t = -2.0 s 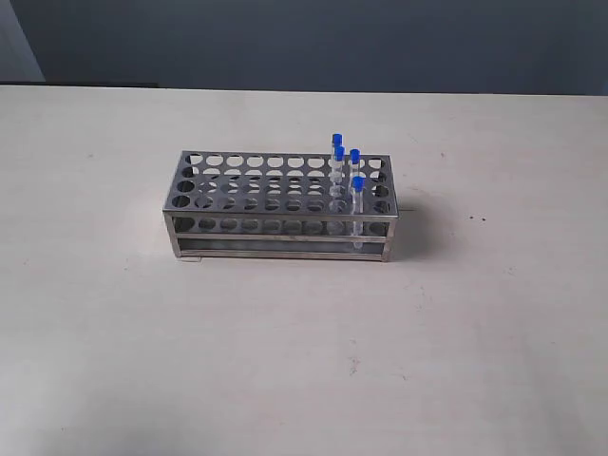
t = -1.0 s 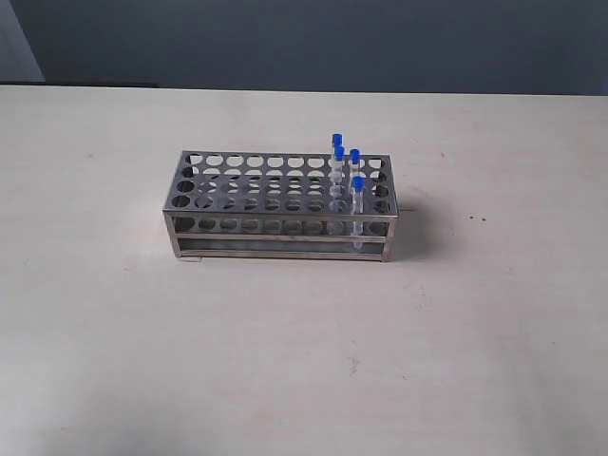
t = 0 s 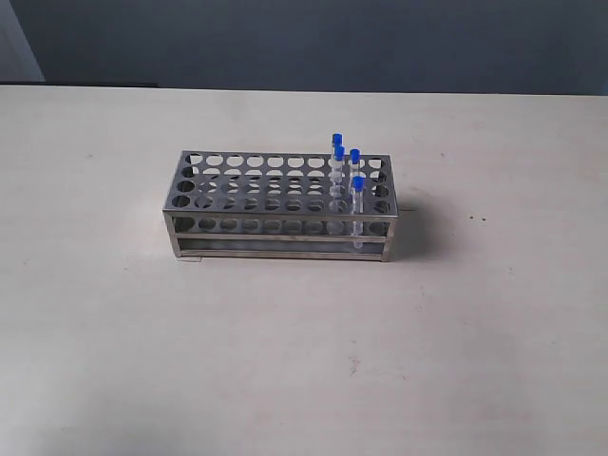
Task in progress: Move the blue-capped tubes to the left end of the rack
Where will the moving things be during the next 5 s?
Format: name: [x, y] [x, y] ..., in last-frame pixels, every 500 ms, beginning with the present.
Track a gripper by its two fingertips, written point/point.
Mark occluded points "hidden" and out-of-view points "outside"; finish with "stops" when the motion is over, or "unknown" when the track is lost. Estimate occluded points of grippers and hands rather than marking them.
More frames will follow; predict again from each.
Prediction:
robot's right gripper: outside [455, 134]/[455, 134] outside outside outside [481, 91]/[481, 91] [452, 117]/[452, 117] [393, 177]/[397, 175] [350, 191]/[382, 168] [343, 188]/[374, 167] [340, 192]/[361, 176]

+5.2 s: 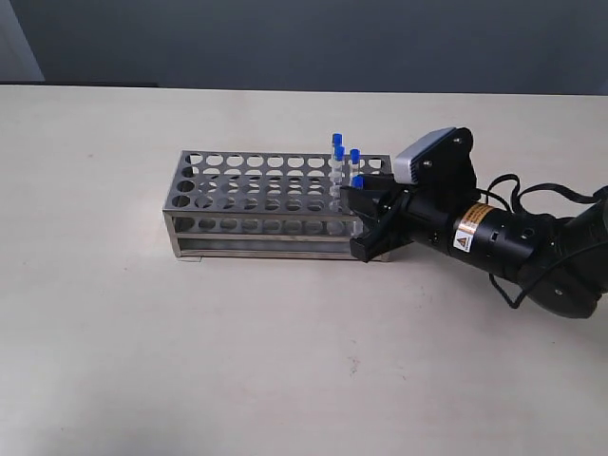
blue-capped clear tube: [358, 213] [361, 188] [328, 109] [247, 60] [173, 92] [169, 115] [175, 119] [177, 119] [180, 116] [183, 129] [186, 142]
robot's right gripper: [343, 193]/[361, 180] [349, 184]/[359, 178] [353, 58]/[365, 51] [199, 23]/[210, 14] [140, 62]/[150, 54] [154, 87]/[165, 80] [158, 95]/[169, 88] [160, 92]/[171, 86] [163, 89]/[174, 83] [165, 101]/[175, 95] [167, 122]/[177, 117]

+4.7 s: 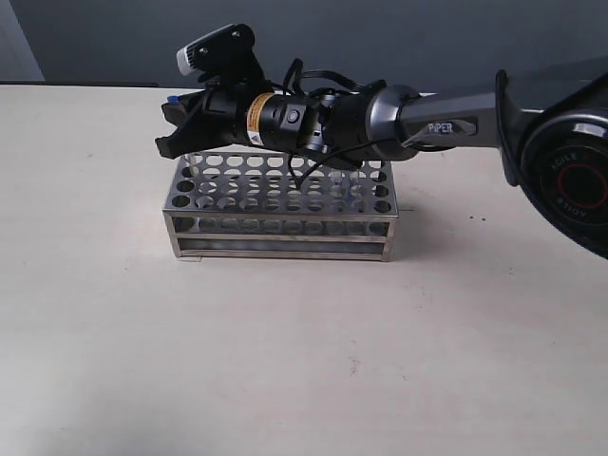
blue-capped clear tube: [184, 136] [187, 145] [195, 167] stops
robot's right gripper: [166, 112]/[176, 107] [167, 123]/[177, 118] [181, 146]/[191, 140] [179, 151]/[200, 139] [194, 74]/[222, 61] [314, 74]/[342, 61] [377, 138]/[405, 124] [355, 154]/[393, 137] [342, 157]/[378, 141] [340, 169]/[374, 153] [338, 170]/[372, 154]

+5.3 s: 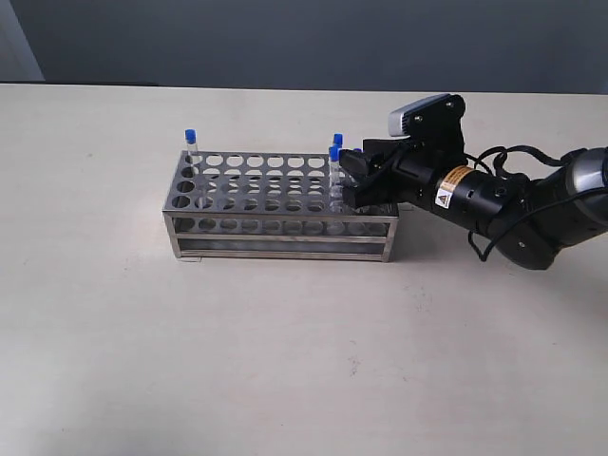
blue-capped clear tube: [355, 185] [358, 124] [361, 48] [183, 111] [177, 133] [182, 139] [187, 147] [194, 175] [196, 182] stops
robot's right gripper: [341, 158]/[366, 147] [353, 130]/[363, 125] [343, 8]/[355, 3] [154, 81]/[165, 74] [153, 107]/[163, 101] [164, 114]/[174, 108] [168, 126]/[178, 121] [171, 143]/[186, 136] [160, 86]/[191, 72] [311, 123]/[341, 113] [324, 158]/[353, 148]

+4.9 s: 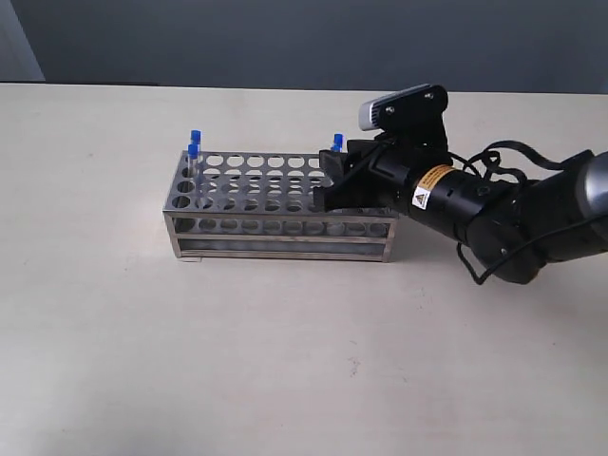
blue-capped clear tube: [335, 183] [335, 183] [335, 183] [336, 183] [284, 154] [218, 116] [180, 127] [172, 156] [182, 169] [186, 188] [187, 196]
robot's right gripper: [322, 158]/[351, 147] [325, 154]/[353, 146] [321, 157]/[349, 149] [331, 157]/[341, 154] [334, 98]/[346, 96] [235, 45]/[248, 40] [150, 110]/[162, 103] [157, 121]/[168, 114] [170, 145]/[181, 139] [175, 161]/[191, 153] [181, 75]/[217, 57]

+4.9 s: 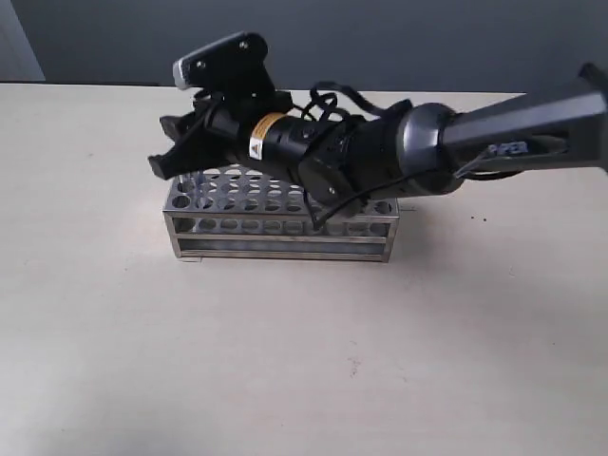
blue-capped clear tube: hidden [336, 171] [336, 171] [338, 171] [340, 102] [276, 124] [212, 145] [175, 167] [179, 182] [181, 192] [183, 210]
robot's right gripper: [166, 129]/[199, 112] [318, 102]/[351, 90] [320, 139]/[351, 130] [330, 144]/[340, 141] [324, 70]/[335, 67] [228, 82]/[240, 76] [147, 119]/[158, 112] [149, 141]/[159, 134] [155, 152]/[166, 146] [161, 163]/[171, 157] [155, 152]/[177, 140]

